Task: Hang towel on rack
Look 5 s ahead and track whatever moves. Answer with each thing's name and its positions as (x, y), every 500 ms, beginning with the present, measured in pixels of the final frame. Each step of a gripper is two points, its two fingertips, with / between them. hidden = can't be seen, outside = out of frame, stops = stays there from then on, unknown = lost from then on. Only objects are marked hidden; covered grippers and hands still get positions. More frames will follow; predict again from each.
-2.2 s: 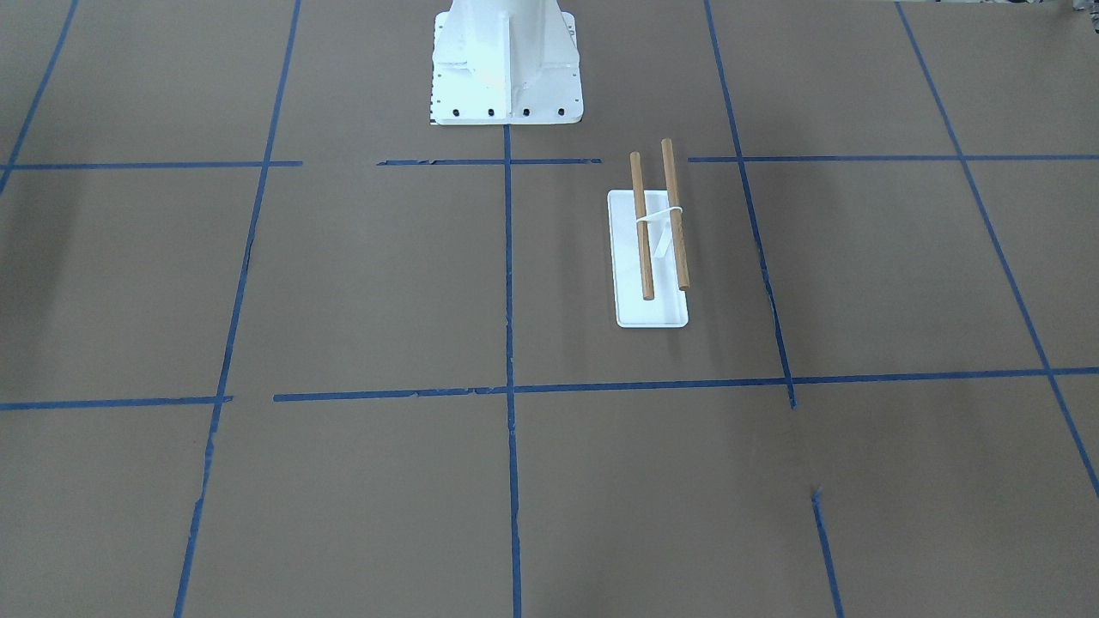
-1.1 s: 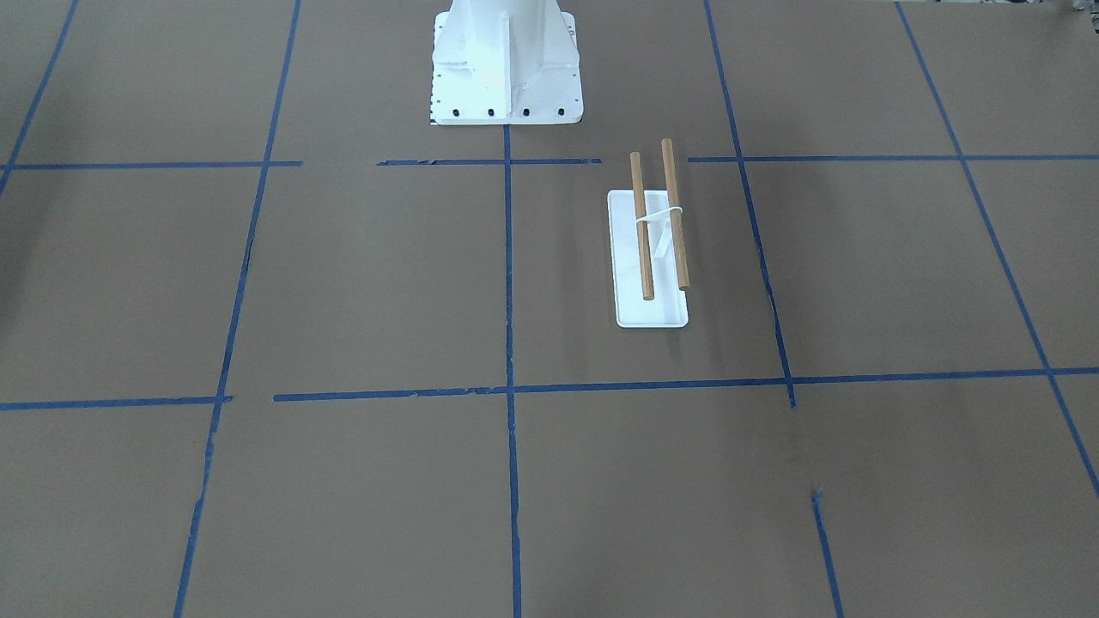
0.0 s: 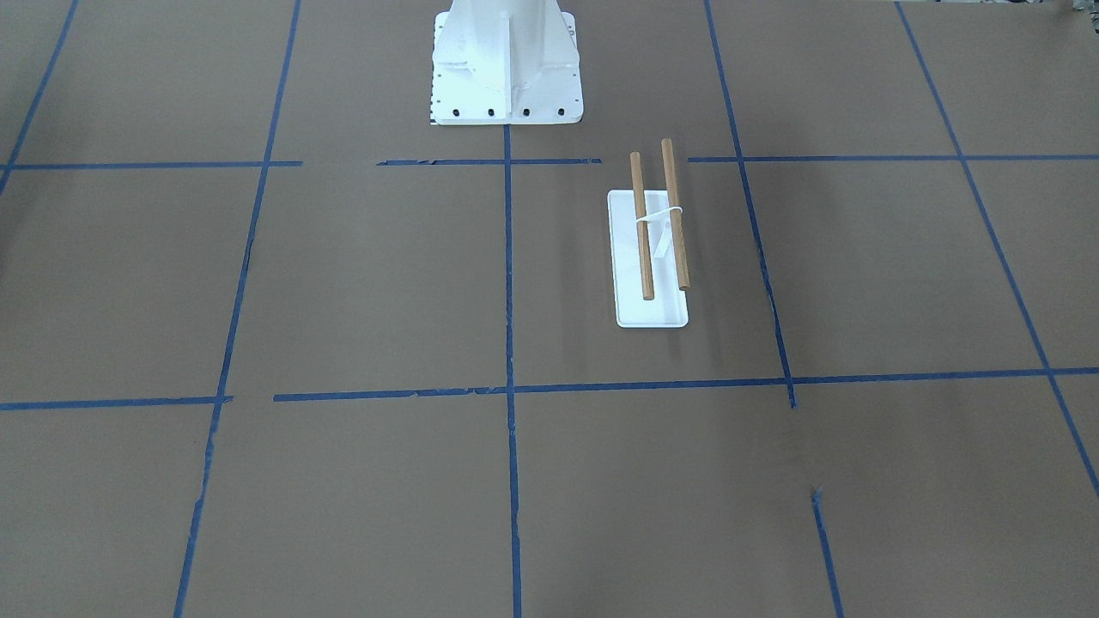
purple towel: hidden hidden hidden (99, 399) (266, 384) (398, 330) (473, 287) (493, 268) (504, 254) (530, 273) (559, 297)
robot's left gripper: outside outside outside outside (1047, 281)/(974, 255) (829, 253)/(777, 257) (668, 250)/(622, 278) (589, 251)/(550, 283) (555, 251)/(533, 266) (546, 257)/(545, 258) (570, 252)/(569, 252)
robot's right gripper: outside outside outside (45, 379)/(39, 384) (239, 351)/(234, 356) (369, 293)/(365, 298) (454, 239)/(450, 244) (477, 215)/(474, 220) (479, 210)/(476, 214) (478, 209)/(473, 214) (461, 203)/(433, 234)

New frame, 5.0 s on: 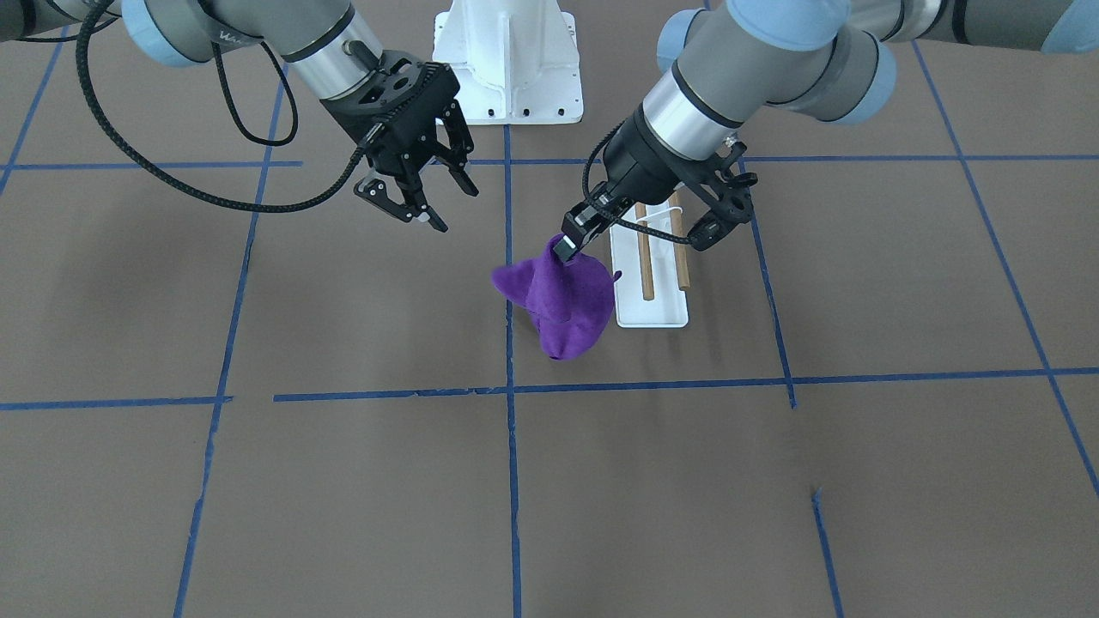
purple towel: (561, 299) (594, 285) (627, 271) (639, 267) (644, 265) (649, 263) stops
robot's left gripper: (574, 250)/(573, 251) (615, 234)/(614, 235) (691, 221)/(690, 221) (748, 235)/(747, 235) (769, 257)/(762, 258) (812, 261)/(767, 267) (943, 269)/(879, 259) outside/(1043, 225) outside outside outside
robot's right gripper: (457, 203)/(426, 237) (384, 231)/(323, 275) (305, 274)/(238, 316) (216, 307)/(147, 355) (191, 311)/(121, 361) (128, 312)/(51, 357) outside outside outside stops

